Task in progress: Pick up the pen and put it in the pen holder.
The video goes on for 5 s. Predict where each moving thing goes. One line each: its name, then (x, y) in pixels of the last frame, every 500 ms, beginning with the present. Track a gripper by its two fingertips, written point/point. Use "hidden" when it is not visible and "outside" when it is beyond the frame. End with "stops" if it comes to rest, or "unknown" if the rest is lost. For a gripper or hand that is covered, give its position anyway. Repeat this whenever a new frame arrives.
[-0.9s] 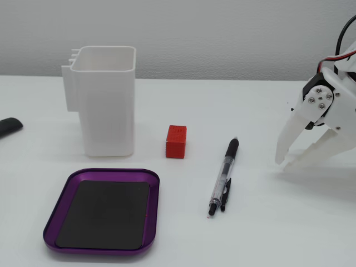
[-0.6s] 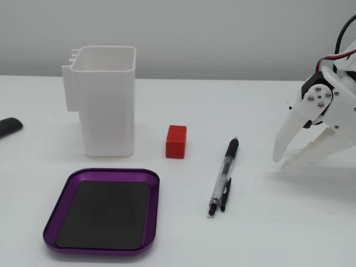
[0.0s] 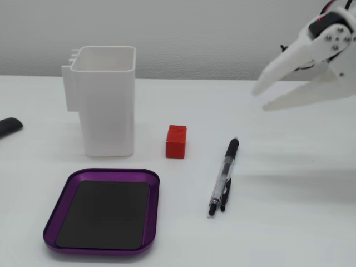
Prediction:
black and clear pen: (225, 176) (225, 176) (225, 176) (225, 176) (230, 179) hidden hidden (88, 5) (81, 18) (80, 44) (81, 57)
white robot gripper: (254, 93)/(264, 108) (209, 124)/(244, 139) (208, 166)/(246, 174) (206, 170)/(242, 176) (216, 175)/(242, 178) outside outside (83, 0)/(78, 2) (76, 10)/(70, 14) (79, 20)/(75, 34) (124, 28)/(128, 53)

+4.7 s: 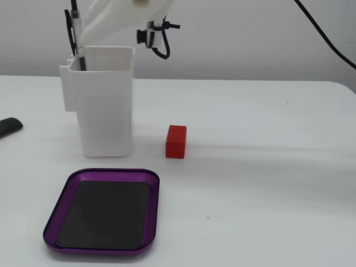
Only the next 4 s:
white robot gripper: (83, 24)/(81, 43) (151, 31)/(160, 60) (219, 38)/(239, 77) (259, 94)/(277, 122) (276, 164)/(285, 173) (277, 165)/(284, 173) stops

